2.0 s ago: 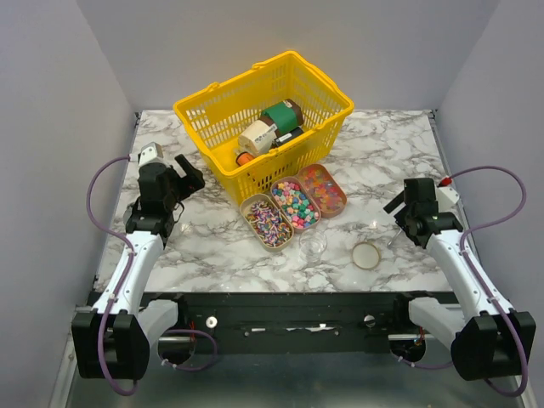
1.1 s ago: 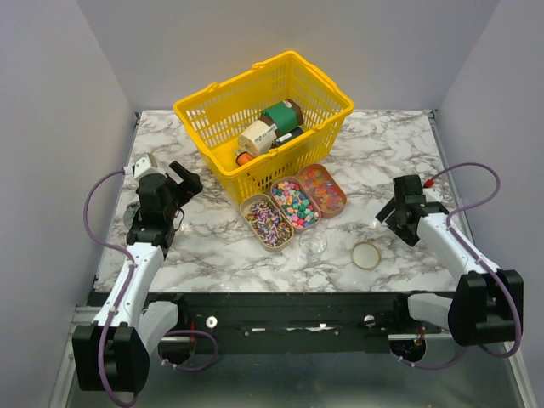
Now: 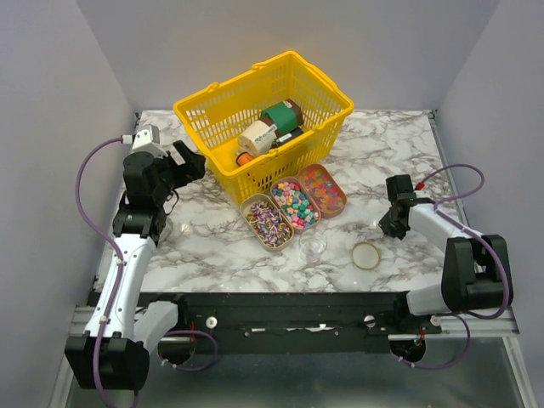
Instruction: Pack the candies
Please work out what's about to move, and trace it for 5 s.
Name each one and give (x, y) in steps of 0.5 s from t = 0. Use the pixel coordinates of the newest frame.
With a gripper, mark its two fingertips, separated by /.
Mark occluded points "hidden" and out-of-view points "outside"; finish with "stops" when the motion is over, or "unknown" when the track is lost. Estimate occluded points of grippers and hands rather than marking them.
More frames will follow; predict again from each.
metal scoop: hidden (388, 184) (351, 189) (334, 200) (324, 205) (327, 202) (328, 207) (324, 219) (321, 226) (324, 224) (326, 216)
robot's left gripper: (177, 165)/(203, 156) (214, 136)/(239, 140) (291, 152)/(313, 162) (298, 161)/(318, 170) (296, 158)/(317, 168) (301, 173)/(317, 182) (308, 179)/(320, 187) (314, 193)/(319, 197) (313, 215)/(313, 215) (318, 210)/(318, 210) (316, 202)/(321, 204)
robot's right gripper: (388, 232)/(388, 232) (375, 210)/(375, 210) (330, 232)/(330, 232) (328, 237)/(328, 237) (331, 236)/(331, 236) (332, 230)/(332, 230) (341, 235)/(341, 235) (341, 242)/(341, 242) (340, 247)/(345, 242) (341, 243)/(352, 232) (344, 237)/(344, 237)

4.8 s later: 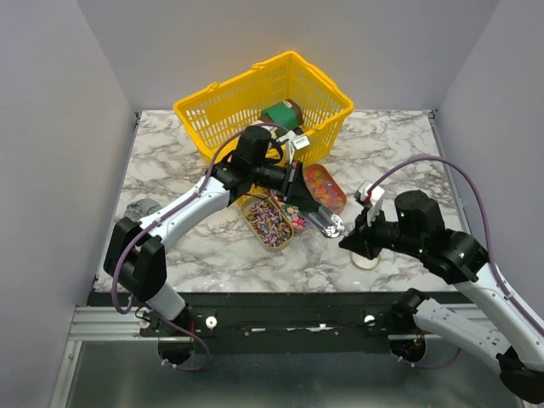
metal scoop: (326, 222) (327, 206) (330, 200) (332, 202) (331, 200) (328, 194) (326, 188) (325, 188) (327, 194) (329, 200) (330, 211)
robot's left gripper: (318, 208)/(318, 208) (294, 169)/(309, 176) (266, 165)/(288, 173) (251, 166)/(276, 174) (242, 166)/(268, 176) (239, 166)/(265, 175) (239, 164)/(266, 173) (238, 162)/(265, 171) (238, 163)/(265, 171) (240, 164)/(266, 172) (244, 164)/(270, 173)
robot's right gripper: (342, 240)/(342, 240) (343, 229)/(343, 229) (345, 218)/(346, 218) (344, 220)/(345, 220) (340, 213)/(340, 213) (339, 208)/(339, 208) (332, 202)/(332, 202) (337, 206)/(337, 206) (340, 212)/(340, 212) (335, 213)/(335, 213) (333, 245)/(333, 244)

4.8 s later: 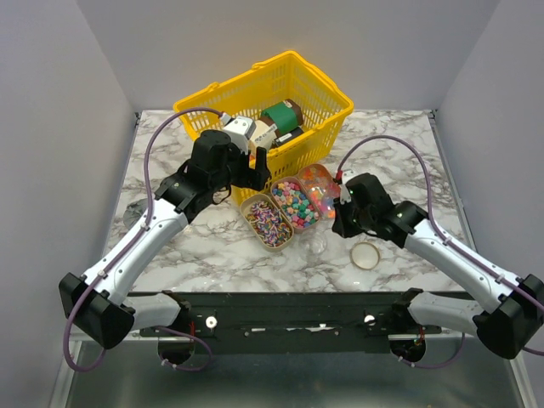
metal scoop: (331, 204) (330, 220) (328, 237) (327, 253) (324, 240) (324, 219) (330, 194) (332, 195) (329, 194) (324, 191) (319, 186)
robot's left gripper: (243, 164)/(269, 172) (244, 165)/(270, 173) (244, 165)/(270, 173) (244, 165)/(269, 173) (245, 166)/(270, 175) (244, 166)/(270, 175) (238, 171)/(264, 179) (236, 174)/(262, 182) (235, 174)/(261, 182) stops
robot's right gripper: (334, 229)/(335, 229) (338, 263)/(338, 263) (341, 272)/(341, 272) (344, 276)/(345, 276) (342, 274)/(343, 274) (340, 236)/(341, 236) (346, 208)/(346, 207) (350, 210)/(351, 210) (348, 205)/(349, 205) (342, 202)/(342, 202) (333, 197)/(333, 197)

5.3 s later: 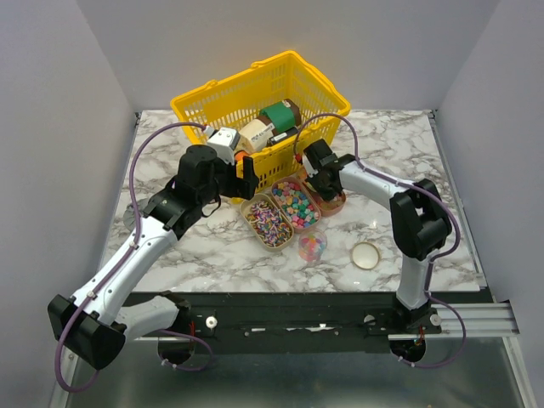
metal scoop: (318, 185) (319, 186) (324, 188) (318, 212) (324, 235) (328, 245) (328, 244) (319, 225) (307, 211) (307, 212) (309, 218)
robot's left gripper: (231, 172)/(258, 179) (232, 172)/(258, 179) (232, 171)/(259, 177) (232, 170)/(259, 177) (233, 173)/(260, 180) (233, 178)/(259, 185) (236, 187)/(261, 193) (246, 188)/(270, 196) (274, 180)/(294, 190) (280, 189)/(297, 199) (285, 198)/(298, 207)
robot's right gripper: (329, 198)/(329, 198) (335, 205)/(335, 205) (341, 207)/(341, 207) (332, 229)/(332, 229) (344, 257)/(345, 257) (348, 268)/(348, 268) (346, 263)/(347, 263) (339, 244)/(339, 244) (321, 228)/(321, 228) (322, 232)/(322, 231) (324, 233)/(324, 233)

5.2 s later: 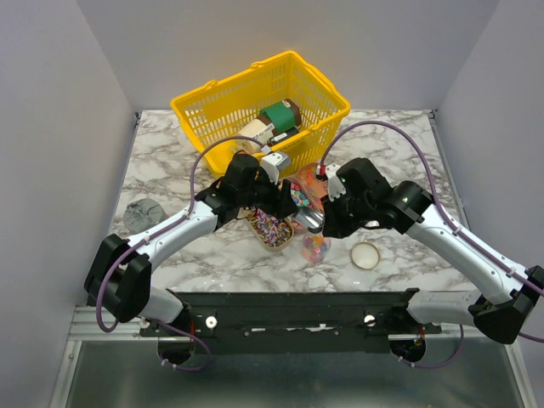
metal scoop: (310, 220) (313, 213) (312, 213) (310, 211) (302, 207) (297, 207) stops
robot's left gripper: (285, 200)/(298, 209) (267, 197)/(282, 203) (253, 185)/(268, 190) (254, 188)/(264, 191) (248, 192)/(255, 193) (249, 191)/(254, 192) (242, 189)/(260, 192) (236, 188)/(262, 191) (233, 187)/(259, 190) stops
robot's right gripper: (325, 233)/(325, 232) (328, 228)/(328, 228) (326, 225)/(326, 224) (325, 225)/(325, 225) (313, 217)/(313, 217) (308, 216)/(308, 216) (312, 217)/(313, 217) (313, 216)/(313, 215) (312, 216)/(312, 216) (304, 213)/(304, 212) (312, 218)/(313, 218)

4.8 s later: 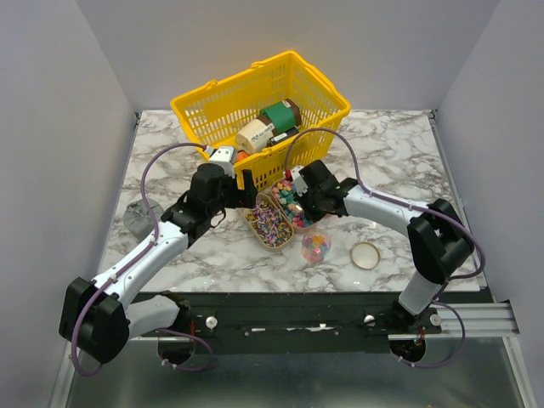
metal scoop: (298, 204) (301, 202) (310, 197) (320, 209) (326, 218) (329, 226) (331, 241) (333, 256) (334, 259) (330, 252) (318, 234)
robot's right gripper: (309, 216)/(309, 216) (316, 218)/(316, 218) (324, 211)/(325, 211) (339, 226)/(339, 226) (339, 238)/(340, 238) (338, 245)/(339, 245) (345, 261)/(345, 261) (350, 274)/(350, 274) (350, 275)/(351, 275) (349, 273)/(349, 273) (332, 248)/(332, 248)

